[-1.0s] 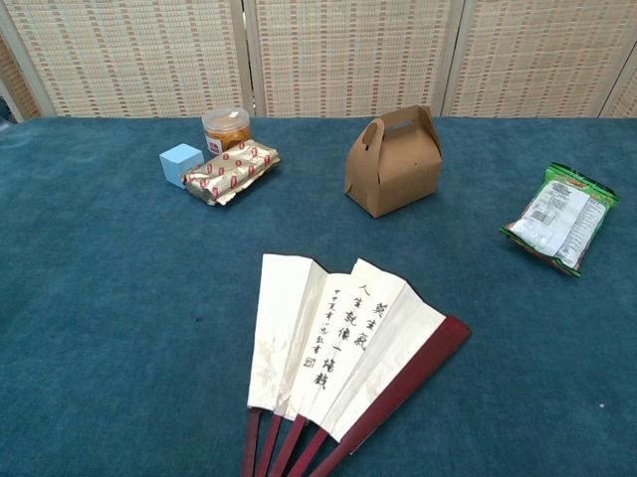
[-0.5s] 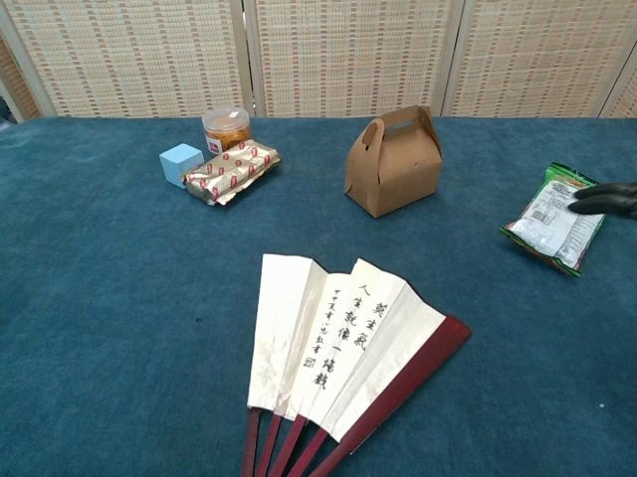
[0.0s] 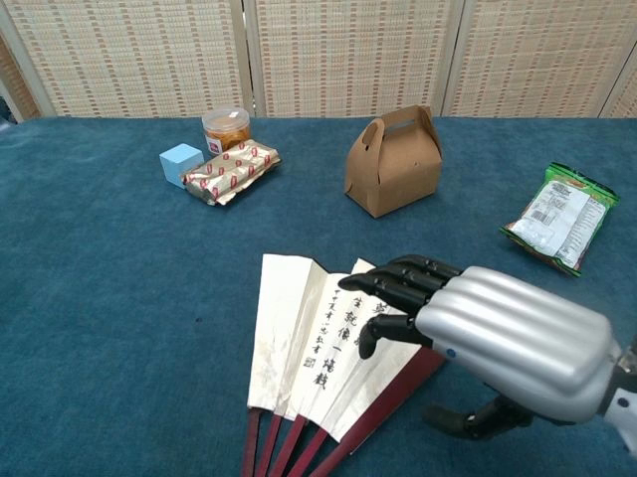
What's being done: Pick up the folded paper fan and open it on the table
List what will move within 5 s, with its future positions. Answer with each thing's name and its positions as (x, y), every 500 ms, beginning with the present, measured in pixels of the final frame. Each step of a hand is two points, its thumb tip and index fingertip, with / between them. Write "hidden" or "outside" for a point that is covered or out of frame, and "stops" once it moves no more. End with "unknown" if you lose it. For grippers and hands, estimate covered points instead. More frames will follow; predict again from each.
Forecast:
paper folding fan with red ribs: (336, 356) (336, 356) (335, 352) (315, 323) (244, 254) (169, 166) (145, 104) (127, 100) (115, 106) (111, 95) (146, 97)
right robot hand: (425, 414)/(364, 355) (401, 423)/(363, 380) (379, 409)/(361, 389) (353, 338)/(340, 313) (291, 191)/(288, 169) (226, 74)/(226, 45) (201, 3)/(202, 0) (174, 1)/(178, 0) (154, 3)/(157, 0) (164, 0)/(169, 0) outside
left robot hand: outside outside outside outside outside outside (8, 258)/(23, 220) (51, 227)/(64, 198) (91, 190)/(62, 174) (86, 181)/(63, 160) (66, 184)/(57, 148)

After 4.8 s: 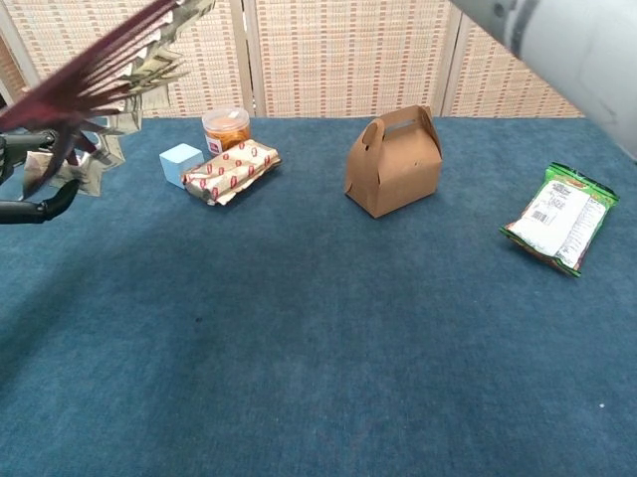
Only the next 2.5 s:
paper folding fan with red ribs: (104, 87) (210, 111) (251, 177) (293, 266) (318, 297) (326, 304)
right robot hand: outside (372, 49)/(377, 20) (400, 150)/(400, 129) (465, 299)/(463, 268) outside outside
left robot hand: (77, 183)/(66, 147) (49, 187)/(44, 149) (42, 211)/(52, 165) (52, 262)/(74, 203) outside outside

